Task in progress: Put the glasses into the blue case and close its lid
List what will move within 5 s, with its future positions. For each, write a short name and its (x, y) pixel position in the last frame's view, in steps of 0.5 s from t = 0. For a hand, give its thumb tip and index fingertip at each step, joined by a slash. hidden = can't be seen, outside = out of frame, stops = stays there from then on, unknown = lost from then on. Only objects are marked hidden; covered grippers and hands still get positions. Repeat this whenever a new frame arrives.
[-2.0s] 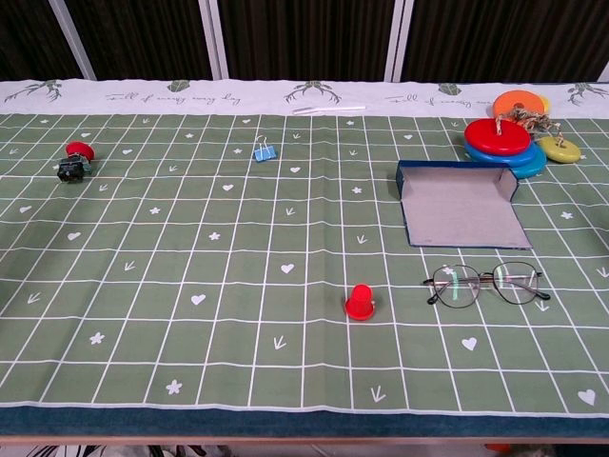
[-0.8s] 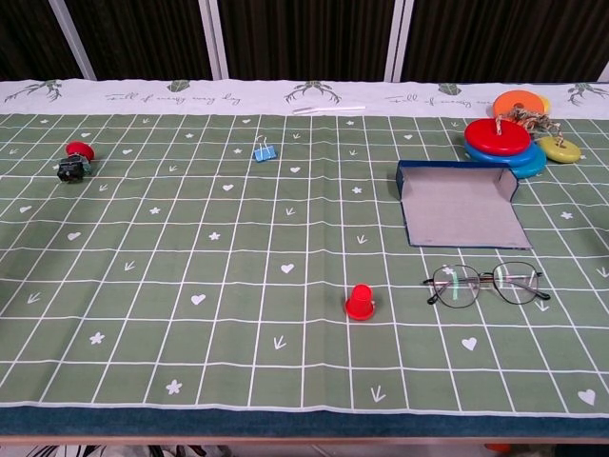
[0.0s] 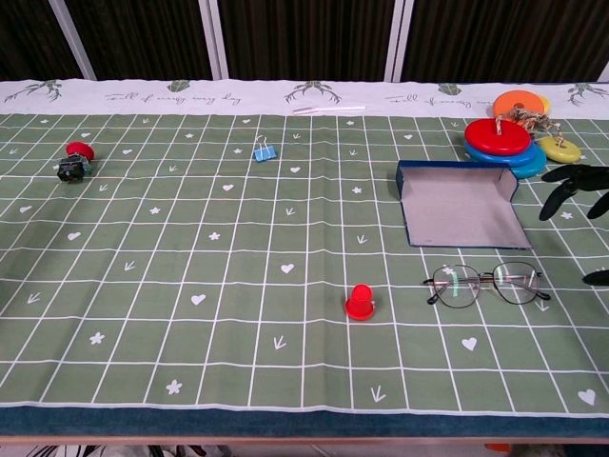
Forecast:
thin-framed eyeglasses: (486, 284) (486, 284) (486, 284) (486, 284) (486, 283) (486, 281) (486, 279) (486, 278) (484, 268) (477, 243) (480, 193)
five-fingered robot hand: (583, 279)/(542, 218) (514, 279)/(500, 244) (481, 278)/(479, 255) (479, 276)/(481, 260) (480, 276)/(483, 263) (480, 273)/(483, 262) (481, 272)/(485, 263) (482, 270)/(486, 265) (480, 261)/(485, 256) (475, 236)/(478, 232) (478, 185)/(479, 181)

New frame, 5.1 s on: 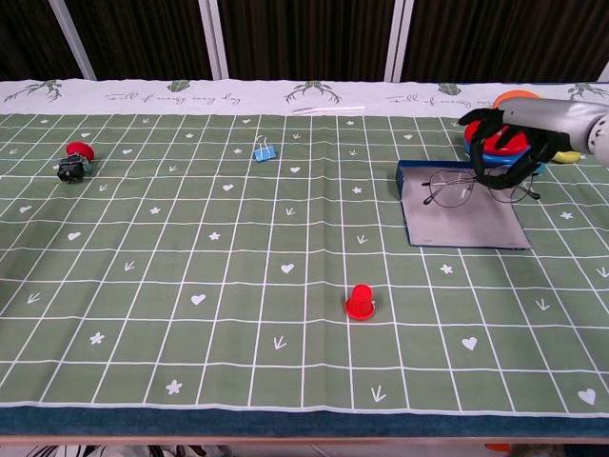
thin-framed eyeglasses: (481, 187) (472, 185) (459, 189) (458, 185) (459, 192) (458, 192) (458, 192) (458, 192) (458, 192) (458, 192) (456, 188)
five-fingered robot hand: (479, 178)/(480, 174) (469, 177)/(471, 173) (457, 182)/(459, 179) (455, 179)/(457, 175) (458, 182)/(455, 174) (463, 173)/(440, 130) (493, 190)/(459, 137) (524, 241)/(466, 193) (513, 241)/(457, 193) (508, 237)/(454, 191) (502, 231)/(450, 187)

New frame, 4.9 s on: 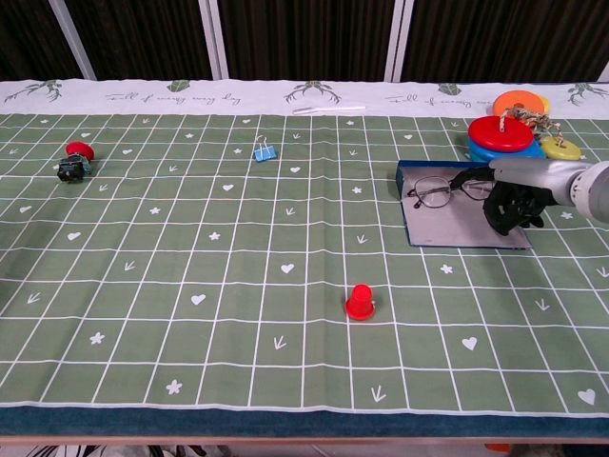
thin-framed eyeglasses: (456, 189) (454, 183) (455, 183) (455, 183) (455, 183) (455, 183) (455, 183) (455, 183) (453, 180) (451, 176) (448, 171)
blue glasses case: (462, 204) (462, 204) (462, 204) (462, 204) (462, 204) (462, 204) (462, 204) (461, 203) (459, 198) (455, 188) (453, 179)
five-fingered robot hand: (502, 232)/(450, 188) (500, 223)/(450, 183) (499, 221)/(456, 161) (491, 245)/(450, 162) (479, 248)/(444, 171) (473, 248)/(444, 179) (472, 250)/(446, 186) (476, 250)/(447, 193) (477, 241)/(449, 202) (474, 227)/(449, 200) (462, 198)/(439, 174)

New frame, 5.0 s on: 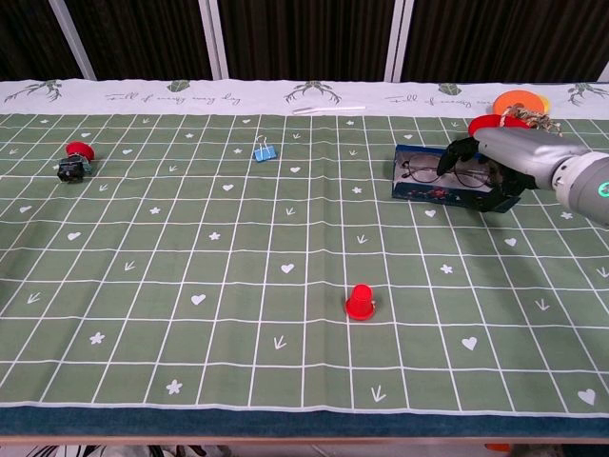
thin-framed eyeglasses: (448, 171) (448, 171) (448, 171) (443, 174) (436, 182) hidden hidden hidden hidden hidden hidden
blue glasses case: (453, 179) (453, 179) (453, 179) (450, 181) (446, 190) (436, 204) (428, 196) (434, 190) stops
five-fingered robot hand: (462, 198)/(439, 174) (456, 198)/(442, 183) (452, 193)/(447, 186) (450, 192)/(446, 183) (448, 189)/(445, 177) (435, 192)/(431, 179) (427, 178)/(423, 164) (432, 173)/(427, 161) (434, 178)/(423, 154) (449, 170)/(431, 101) (508, 140)/(487, 49)

